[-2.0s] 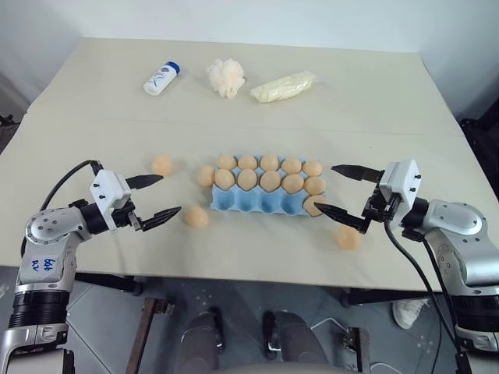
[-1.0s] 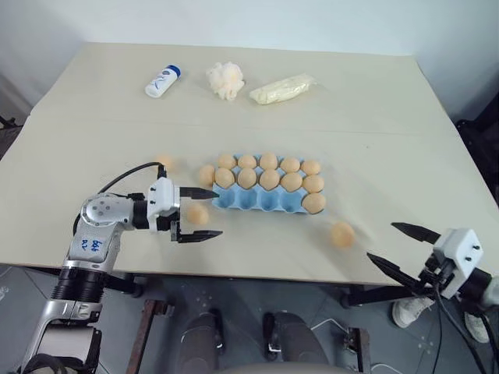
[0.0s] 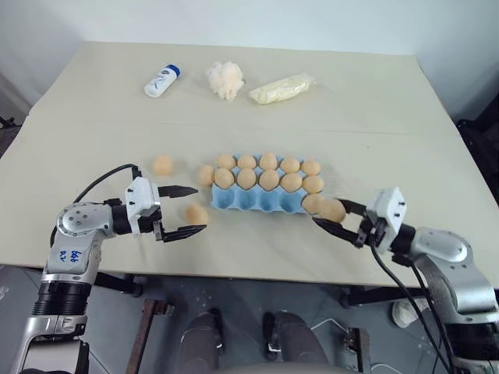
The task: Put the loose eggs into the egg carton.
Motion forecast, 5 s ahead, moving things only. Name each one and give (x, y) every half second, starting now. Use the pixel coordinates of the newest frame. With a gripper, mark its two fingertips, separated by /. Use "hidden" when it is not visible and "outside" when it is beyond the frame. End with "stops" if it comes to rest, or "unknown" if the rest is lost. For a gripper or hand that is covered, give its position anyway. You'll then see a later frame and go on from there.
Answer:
brown egg: (332, 211) (305, 205) (287, 200) (287, 200) (288, 200) stops
brown egg: (196, 215) (195, 216) (193, 218) (194, 218) (200, 216) (204, 198) (273, 191) (268, 199) stops
left gripper: (198, 191)/(207, 226) (176, 191)/(189, 224) (154, 203)/(170, 232) (182, 204)/(197, 234) (197, 207)/(210, 226) (201, 188)/(217, 208) (270, 182)/(281, 203) (242, 178)/(253, 209) (140, 189)/(166, 211) (170, 170)/(194, 190) (192, 159)/(215, 176)
right gripper: (331, 199)/(312, 218) (324, 196)/(309, 226) (319, 198)/(310, 239) (320, 197)/(310, 237) (319, 199)/(308, 238) (321, 205)/(310, 243) (349, 218)/(331, 251) (345, 207)/(324, 241) (323, 189)/(304, 224) (319, 193)/(303, 227) (319, 195)/(302, 229)

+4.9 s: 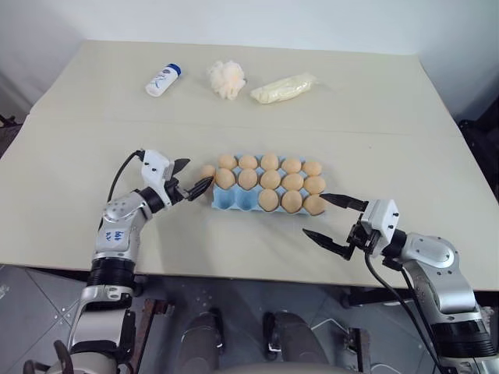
brown egg: (207, 175) (203, 171) (202, 170) (201, 168) (199, 166) (198, 163) (197, 163) (195, 162) (200, 162) (209, 155) (237, 182)
left gripper: (190, 160)/(214, 177) (197, 158)/(218, 172) (199, 158)/(212, 167) (195, 155)/(207, 161) (191, 144)/(209, 154) (188, 134)/(210, 146) (193, 131)/(216, 144) (196, 145)/(216, 158) (197, 153)/(213, 163) (206, 144)/(221, 159) (239, 170)/(247, 189)
right gripper: (319, 196)/(302, 229) (320, 193)/(302, 226) (320, 189)/(301, 223) (321, 187)/(301, 221) (321, 188)/(301, 222) (321, 189)/(301, 222) (322, 190)/(301, 223) (323, 193)/(302, 225) (328, 191)/(307, 224) (338, 193)/(316, 225) (347, 191)/(322, 223)

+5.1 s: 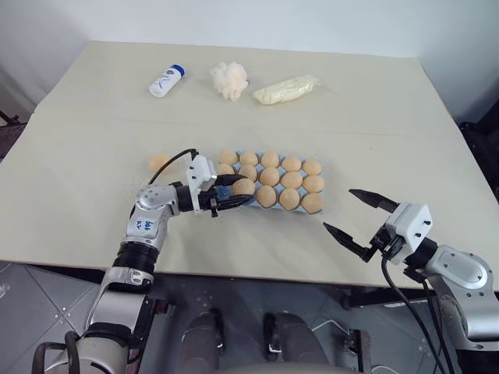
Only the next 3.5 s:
brown egg: (161, 164) (159, 170) (163, 167) (161, 167) (161, 169) (183, 175) (214, 186) (218, 192)
left gripper: (247, 177)/(253, 196) (193, 172)/(207, 206) (113, 186)/(143, 206) (140, 141)/(169, 154) (160, 154)/(181, 164) (188, 163)/(198, 173) (212, 172)/(220, 190) (189, 176)/(201, 204)
right gripper: (349, 190)/(323, 223) (343, 190)/(320, 223) (325, 181)/(305, 216) (322, 182)/(302, 217) (323, 184)/(304, 217) (326, 183)/(305, 216) stops

